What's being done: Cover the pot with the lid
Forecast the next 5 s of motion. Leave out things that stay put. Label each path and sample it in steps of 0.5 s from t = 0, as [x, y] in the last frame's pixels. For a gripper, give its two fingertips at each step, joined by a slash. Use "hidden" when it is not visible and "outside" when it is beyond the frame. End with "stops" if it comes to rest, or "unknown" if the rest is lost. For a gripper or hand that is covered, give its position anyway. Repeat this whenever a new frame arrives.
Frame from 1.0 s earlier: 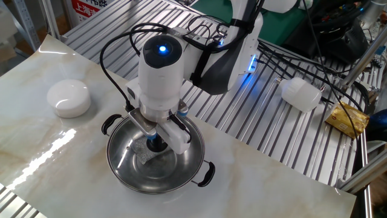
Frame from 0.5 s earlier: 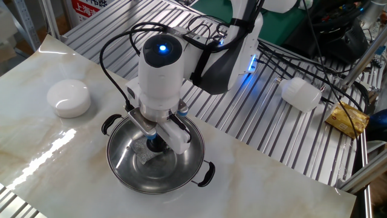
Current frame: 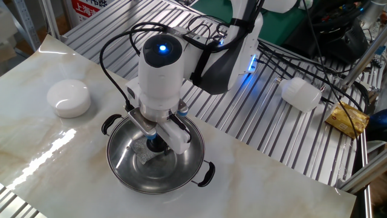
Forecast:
gripper: [151, 136]/[162, 148] [148, 129]/[168, 148] [150, 114]/[173, 131] [154, 110]/[179, 127] [160, 100]/[186, 116] [162, 91]/[188, 107] [164, 89]/[190, 104] [164, 89]/[190, 103] [164, 89]/[190, 103] [164, 89]/[190, 103] [177, 95]/[177, 95]

